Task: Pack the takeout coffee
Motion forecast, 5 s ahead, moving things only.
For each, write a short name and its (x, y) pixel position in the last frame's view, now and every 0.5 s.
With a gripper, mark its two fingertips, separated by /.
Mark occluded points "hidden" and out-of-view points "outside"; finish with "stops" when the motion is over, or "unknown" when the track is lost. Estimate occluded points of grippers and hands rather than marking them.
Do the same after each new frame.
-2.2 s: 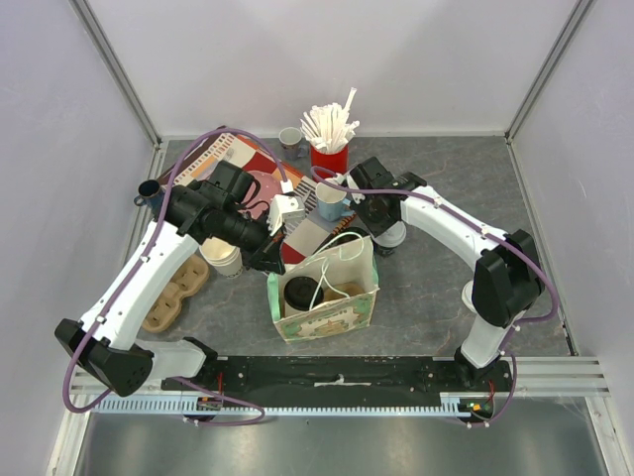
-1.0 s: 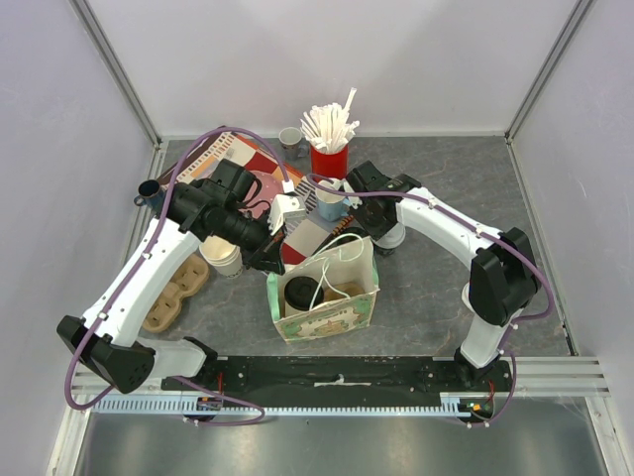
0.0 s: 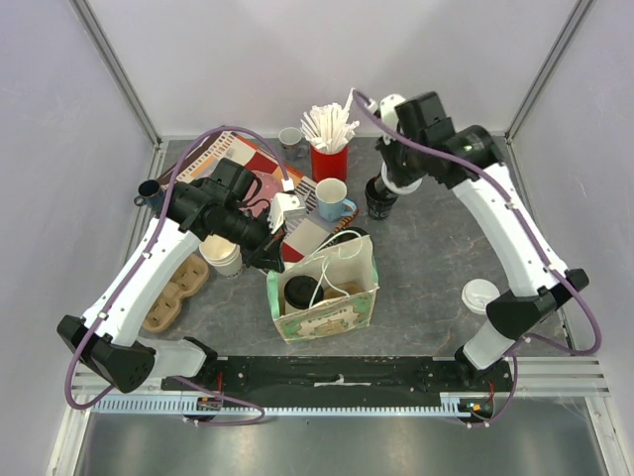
dark coffee cup with white lid: (395, 181) (348, 181) (330, 247) (332, 267) (349, 280) (352, 290) stops
robot's left gripper: (284, 269)/(284, 269) (285, 264)/(285, 264) (286, 262)/(286, 262) (287, 259)/(287, 259) (287, 259)/(287, 259) (288, 257)/(288, 257) stops
robot's right gripper: (392, 176)/(395, 174) (360, 184)/(362, 181) (339, 242)/(341, 239) (333, 262)/(334, 259) (346, 285)/(347, 282) (345, 298)/(345, 295) (345, 303)/(347, 296) (336, 296)/(341, 277) (327, 284)/(335, 257) (318, 265)/(330, 236) (305, 232)/(326, 200)

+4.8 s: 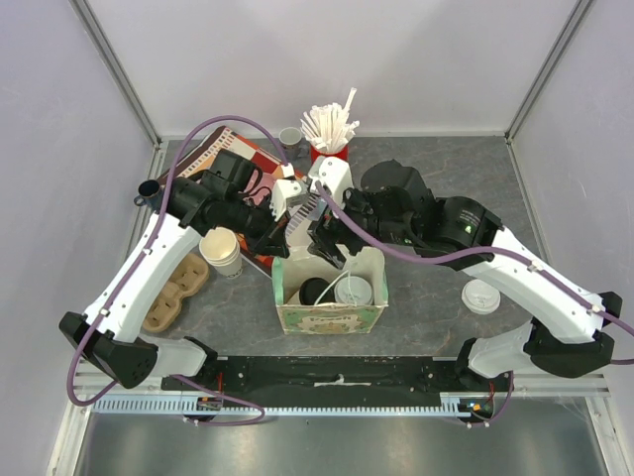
white wrapped straw: (341, 127) (341, 127) (341, 127) (341, 127) (341, 127) (339, 129) (336, 127) (347, 100) (370, 84) (375, 192) (374, 252)
robot's left gripper: (289, 254)/(289, 254) (288, 249)/(291, 256) (282, 234)/(291, 255) (272, 203)/(288, 226) (265, 193)/(284, 211) (265, 185)/(284, 202) (267, 184)/(285, 201) (270, 176)/(287, 191) (286, 149)/(303, 160) (311, 138)/(325, 147) (322, 132)/(336, 144)
robot's right gripper: (309, 247)/(327, 216) (304, 187)/(331, 160) (319, 138)/(351, 126) (340, 116)/(361, 115) (345, 87)/(364, 93) (338, 89)/(351, 92) (345, 89)/(345, 89) (361, 35)/(361, 35) (401, 26)/(401, 26) (396, 147)/(396, 147) (381, 206)/(385, 204)

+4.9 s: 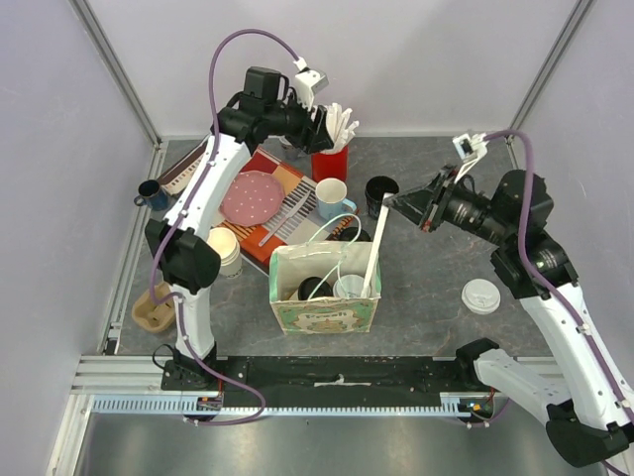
white wrapped straw: (374, 248) (372, 269) (371, 284) stops
white wrapped straw: (326, 138) hidden hidden hidden hidden (323, 122) (303, 147) (284, 215) (293, 244) (299, 266) (302, 270)
robot's left gripper: (321, 134)/(334, 145) (328, 140)/(341, 152) (336, 139)/(344, 147) (340, 139)/(340, 139) (334, 123)/(334, 123) (324, 88)/(324, 88) (290, 92)/(290, 92) (238, 213)/(238, 213) (275, 207)/(275, 207) (290, 235)/(290, 235) (282, 200)/(295, 227)
robot's right gripper: (386, 199)/(386, 198) (379, 201)/(397, 190) (380, 200)/(398, 190) (378, 199)/(397, 190) (377, 199)/(396, 190) (371, 187)/(390, 178) (369, 167)/(388, 156) (367, 161)/(385, 151) (380, 164)/(398, 153) stops

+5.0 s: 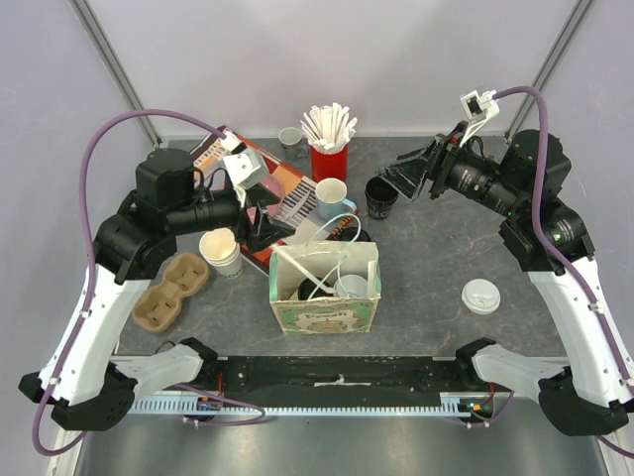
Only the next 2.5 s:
robot's left gripper: (282, 200)/(295, 228) (275, 208)/(288, 227) (219, 203)/(244, 210) (200, 255)/(227, 255) (189, 252)/(216, 248) (188, 254)/(215, 250)
robot's right gripper: (379, 167)/(398, 157) (376, 167)/(396, 157) (399, 161)/(433, 159) (435, 216)/(472, 219) (444, 218)/(480, 225) (444, 215)/(480, 223)

